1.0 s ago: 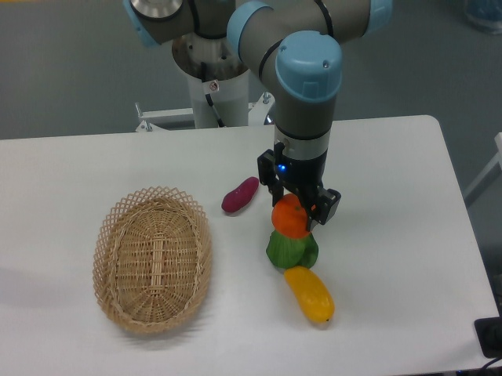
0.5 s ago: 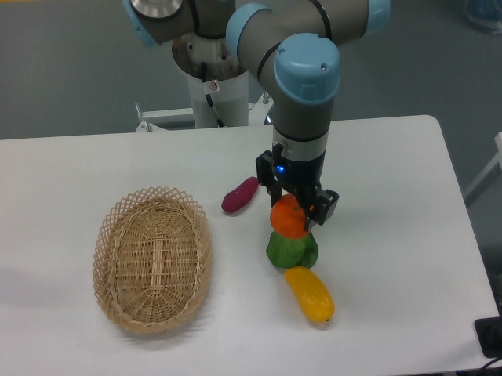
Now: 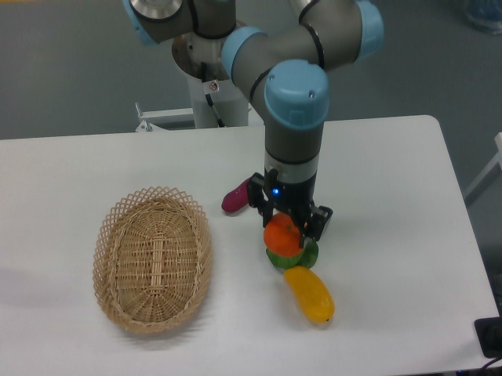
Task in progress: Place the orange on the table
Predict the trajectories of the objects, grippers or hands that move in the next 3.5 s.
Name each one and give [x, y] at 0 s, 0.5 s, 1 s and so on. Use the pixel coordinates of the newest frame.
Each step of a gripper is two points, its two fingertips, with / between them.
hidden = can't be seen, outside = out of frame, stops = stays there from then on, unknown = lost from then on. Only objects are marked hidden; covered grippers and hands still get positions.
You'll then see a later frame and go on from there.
orange: [284, 235] [308, 238] [342, 231] [350, 229] stops
gripper: [298, 244]/[271, 230] [316, 250]/[288, 237] [361, 231]/[333, 225] [366, 236]/[342, 225] [364, 235]/[341, 224] [374, 237]/[336, 219] [388, 236]/[347, 218] [389, 236]/[349, 217]

